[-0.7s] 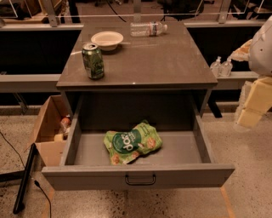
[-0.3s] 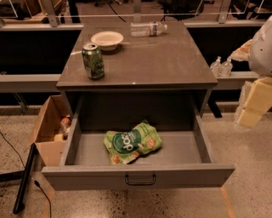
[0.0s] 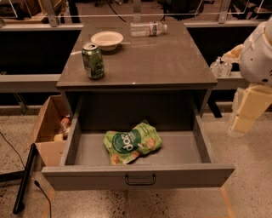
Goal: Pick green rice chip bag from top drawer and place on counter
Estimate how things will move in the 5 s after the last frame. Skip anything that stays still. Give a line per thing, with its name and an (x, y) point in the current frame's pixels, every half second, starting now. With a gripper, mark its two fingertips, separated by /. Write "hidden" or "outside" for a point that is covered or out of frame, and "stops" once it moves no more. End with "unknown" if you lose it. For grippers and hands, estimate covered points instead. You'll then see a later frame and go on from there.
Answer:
robot gripper: (222, 59)/(234, 135) (176, 81)/(197, 146) (147, 95)/(177, 152) (134, 102)/(168, 155) (134, 96)/(166, 145) (134, 92)/(164, 136) (132, 99)/(161, 139) (129, 106)/(157, 145) (127, 112)/(154, 150) (126, 119)/(150, 154) (127, 126)/(145, 153)

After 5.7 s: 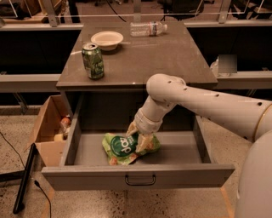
green rice chip bag: (130, 147) (133, 146) (141, 141) (151, 129) (159, 111) (165, 91) (167, 70) (163, 59) (160, 52) (159, 54) (160, 59)
robot gripper: (128, 136)/(138, 151) (131, 134)/(138, 147) (139, 130)/(144, 141) (150, 117)/(154, 129) (158, 100)/(162, 112) (164, 79)/(167, 91) (165, 58)/(168, 69) (163, 47)/(165, 59) (159, 42)/(162, 53) (158, 37)/(162, 57) (161, 25)/(170, 71)

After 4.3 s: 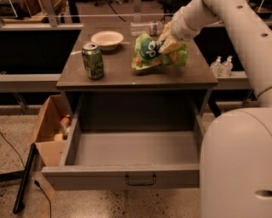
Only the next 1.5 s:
green rice chip bag: (159, 52) (159, 57) stops
robot gripper: (158, 42)/(159, 52) (160, 29)/(167, 66) (184, 16)/(184, 71) (207, 7)/(198, 72)

